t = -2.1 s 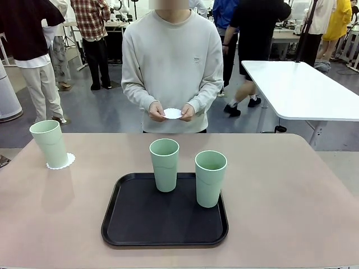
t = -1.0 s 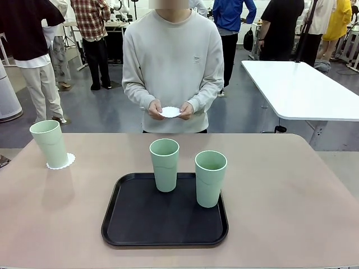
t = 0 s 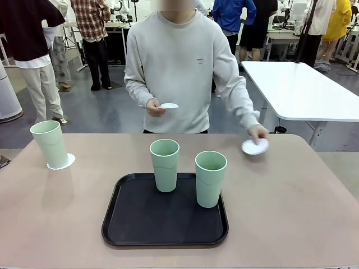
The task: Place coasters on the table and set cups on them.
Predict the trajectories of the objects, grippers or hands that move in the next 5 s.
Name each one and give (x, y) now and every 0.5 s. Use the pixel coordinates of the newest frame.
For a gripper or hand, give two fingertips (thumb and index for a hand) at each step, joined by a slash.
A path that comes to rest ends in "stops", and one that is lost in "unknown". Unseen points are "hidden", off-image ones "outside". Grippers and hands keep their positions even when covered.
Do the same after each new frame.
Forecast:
white scalloped coaster: (255, 146) (272, 159) stops
white scalloped coaster: (168, 106) (167, 106) (168, 108) (164, 110) (159, 112) (163, 111) (167, 111) stops
hand on the left: (160, 106)/(165, 110) (158, 106)/(164, 110) (159, 108)/(165, 112) (155, 110)/(162, 113) (151, 112)/(158, 115) (156, 112)/(161, 115) (161, 112)/(164, 115) (165, 113)/(167, 116) stops
hand on the right: (256, 142)/(263, 141) (272, 157)/(280, 151) (202, 118)/(199, 123) (184, 114)/(180, 119) (167, 111)/(162, 115) (170, 111)/(166, 115) (173, 111)/(170, 114) (176, 111)/(173, 115) stops
robot's right gripper: outside outside outside outside outside outside (358, 118)/(339, 102) (292, 126)/(279, 135) (285, 146)/(278, 159) (276, 143)/(274, 159) (254, 153)/(266, 175)

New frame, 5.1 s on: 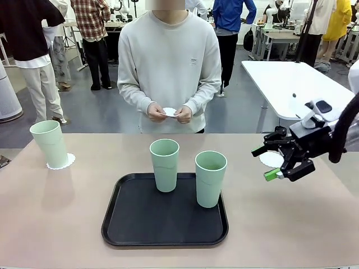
robot's right gripper: (253, 155)/(264, 177) (243, 160)/(246, 179) (242, 161)/(244, 181) (238, 163)/(240, 182) (232, 165)/(236, 183) (223, 171)/(229, 189) (219, 169)/(224, 188) (215, 171)/(220, 190) (214, 173)/(219, 191) (206, 175)/(211, 193) (196, 178)/(202, 197)

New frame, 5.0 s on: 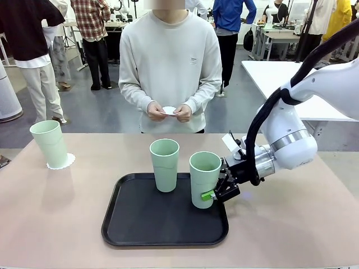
light green cup: (204, 179) (202, 174) (209, 151) (229, 117) (256, 103) (278, 96) (296, 94) (314, 92) (311, 104) (301, 120) (292, 136)
robot's right gripper: (196, 178)/(202, 197) (192, 186)/(193, 191) (200, 154)/(202, 170) (212, 124)/(211, 138) (228, 115)/(228, 129) (295, 94)/(294, 107) (307, 96)/(304, 107) (307, 97)/(303, 108) (285, 113)/(285, 123) (282, 128)/(285, 138) (280, 140)/(285, 150)

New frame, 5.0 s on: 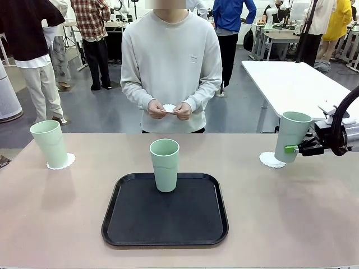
light green cup: (292, 136) (287, 139) (284, 139) (284, 138) (283, 139) (280, 142) stops
robot's right gripper: (280, 140)/(285, 150) (275, 142)/(280, 152) (273, 142)/(278, 152) (273, 141)/(278, 151) (273, 141)/(276, 152) (270, 145)/(274, 155) (271, 143)/(275, 156) (271, 143)/(275, 156) (271, 143)/(275, 156) (274, 144)/(278, 157) (280, 143)/(284, 156)

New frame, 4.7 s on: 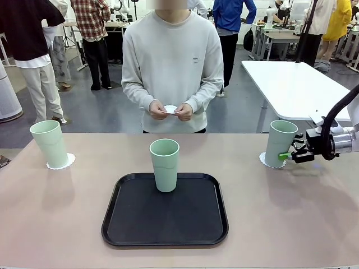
robot's right gripper: (276, 144)/(280, 157) (283, 143)/(287, 155) (307, 136)/(308, 150) (313, 118)/(307, 130) (318, 111)/(306, 122) (318, 112)/(307, 122) (318, 111)/(307, 122) (318, 111)/(307, 122) (320, 112)/(308, 118) outside outside

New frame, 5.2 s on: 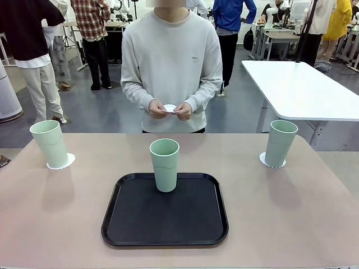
white scalloped coaster: (169, 108) (171, 107) (170, 127) (168, 147) (168, 155) stops
hand on the left: (165, 110)/(168, 113) (164, 105)/(165, 110) (166, 101)/(169, 106) (169, 97)/(172, 102) (167, 110)/(169, 116) (163, 116)/(166, 123) (161, 118)/(164, 126) (162, 121)/(165, 130) (172, 120)/(175, 125) (170, 124)/(175, 128) (168, 128)/(176, 132)
hand on the right: (175, 110)/(172, 113) (177, 108)/(174, 111) (176, 122)/(177, 126) (174, 136)/(180, 141) (162, 121)/(162, 130) (156, 118)/(153, 127) (156, 120)/(153, 129) (160, 121)/(161, 131) (165, 117)/(162, 127) (166, 122)/(165, 130) (167, 127)/(168, 133)
robot's left gripper: outside outside outside outside outside outside outside outside outside (2, 58)/(5, 65) (73, 123)/(79, 113)

